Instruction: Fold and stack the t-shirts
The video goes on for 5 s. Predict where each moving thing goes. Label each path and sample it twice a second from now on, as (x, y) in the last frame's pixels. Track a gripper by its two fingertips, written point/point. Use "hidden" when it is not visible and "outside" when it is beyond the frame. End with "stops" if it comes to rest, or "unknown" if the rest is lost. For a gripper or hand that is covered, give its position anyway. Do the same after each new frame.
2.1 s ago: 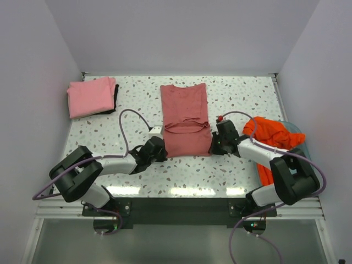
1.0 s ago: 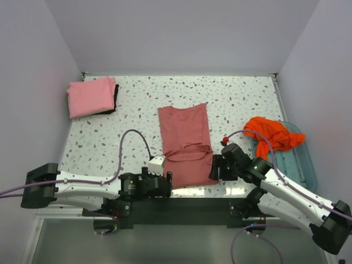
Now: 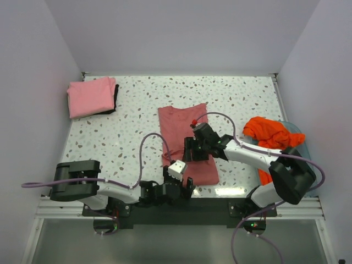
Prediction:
dusty red t-shirt: (186, 146) (183, 144) (183, 146) (182, 148) (181, 148) (178, 148) (173, 148) stops
robot's left gripper: (180, 177)/(195, 185) (176, 179)/(191, 186) (180, 182)/(194, 190) (172, 183)/(187, 190) (172, 183)/(187, 190) (171, 182)/(186, 190) (163, 182)/(179, 189) (144, 185)/(161, 186) (142, 186)/(159, 186) (143, 187)/(157, 187) (148, 188)/(157, 188)
robot's right gripper: (183, 160)/(193, 159) (178, 157)/(188, 156) (182, 133)/(193, 133) (182, 149)/(192, 147) (174, 165)/(183, 163) (166, 153)/(176, 151) (168, 137)/(182, 135) (197, 159)/(212, 159) (203, 174)/(214, 175) (201, 178)/(211, 179) (199, 182)/(206, 182)

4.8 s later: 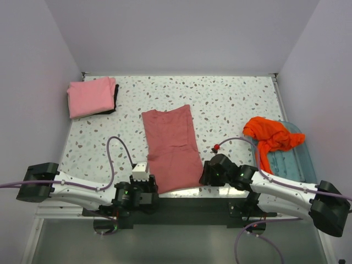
dusty red t-shirt: (173, 150) (173, 150) (173, 150) (173, 151) (177, 159) (175, 162) (172, 151) (172, 149) (173, 146) (174, 144) (174, 142)
robot's left gripper: (146, 187)/(157, 187) (154, 190)/(160, 190) (155, 191)/(158, 191) (157, 192)/(158, 192) (159, 197)/(159, 197) (158, 200)/(158, 200) (148, 184)/(148, 184) (149, 176)/(150, 176) (150, 159)/(151, 159) (150, 148)/(150, 148) (150, 142)/(150, 142)
robot's right gripper: (199, 182)/(208, 182) (198, 182)/(203, 182) (200, 182)/(202, 182) (201, 184)/(201, 184) (202, 197)/(203, 196) (198, 184)/(199, 184) (199, 158)/(200, 158) (198, 151)/(199, 151) (200, 148)/(201, 148) (199, 139)/(200, 139) (197, 129)/(198, 129)

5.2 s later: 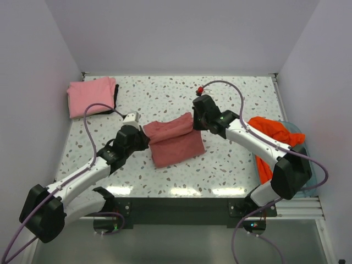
dusty red t-shirt: (174, 140) (174, 135) (174, 131) (174, 126) (174, 126) (174, 126) (174, 127) (177, 130) (178, 131) (173, 128) (150, 110)
robot's left gripper: (148, 139)/(149, 139) (147, 132)/(147, 131) (147, 124)/(147, 124) (135, 107)/(150, 102) (140, 126)/(154, 124) (145, 135)/(157, 134) (148, 131)/(160, 129) (160, 131)/(172, 129) (167, 131)/(172, 129) (165, 123)/(167, 123) (145, 103)/(147, 103)
robot's right gripper: (194, 124)/(195, 124) (193, 117)/(193, 117) (191, 112)/(191, 112) (187, 94)/(202, 96) (177, 112)/(189, 112) (176, 125)/(188, 126) (177, 127)/(189, 127) (179, 130)/(190, 131) (179, 131)/(190, 132) (179, 134)/(193, 136) (186, 127)/(203, 129)

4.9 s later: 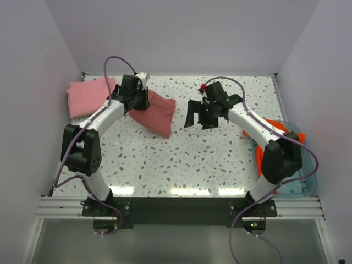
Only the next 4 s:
dusty red t-shirt: (153, 112) (127, 91) (106, 82) (98, 85) (94, 91) (94, 97) stops
robot's left gripper: (147, 105)/(149, 105) (121, 83)/(123, 83) (99, 74)/(101, 74) (88, 77)/(90, 76) (84, 81)/(86, 81) (58, 84)/(77, 78) (85, 89)/(106, 85) (127, 121)/(146, 120) (125, 120)/(144, 118)

